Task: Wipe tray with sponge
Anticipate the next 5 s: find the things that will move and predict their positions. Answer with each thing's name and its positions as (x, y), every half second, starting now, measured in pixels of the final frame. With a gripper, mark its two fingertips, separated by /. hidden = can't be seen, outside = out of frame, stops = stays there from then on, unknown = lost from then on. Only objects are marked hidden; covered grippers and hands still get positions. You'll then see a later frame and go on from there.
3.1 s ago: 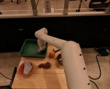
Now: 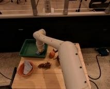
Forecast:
blue-grey sponge: (40, 51) (40, 52) (40, 52) (41, 49) (37, 50) (37, 51) (40, 49) (37, 50) (35, 52) (40, 51) (40, 48)
robot's right gripper: (40, 52)/(40, 52) (40, 53)/(39, 52) (40, 53)/(40, 52) (41, 50)/(40, 49) (36, 50)/(36, 50) (38, 51)/(37, 51) (42, 49)/(41, 49) (36, 50)/(35, 50) (36, 53)/(35, 53) (41, 52)/(40, 52) (41, 49)/(40, 48)

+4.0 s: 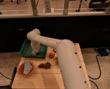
blue-grey sponge: (35, 52) (40, 51) (40, 48) (37, 50) (35, 51) stops
robot's right gripper: (36, 53)/(35, 53) (41, 52)/(40, 52) (41, 49)/(40, 48) (37, 51)/(36, 50) (36, 52)/(35, 51) stops

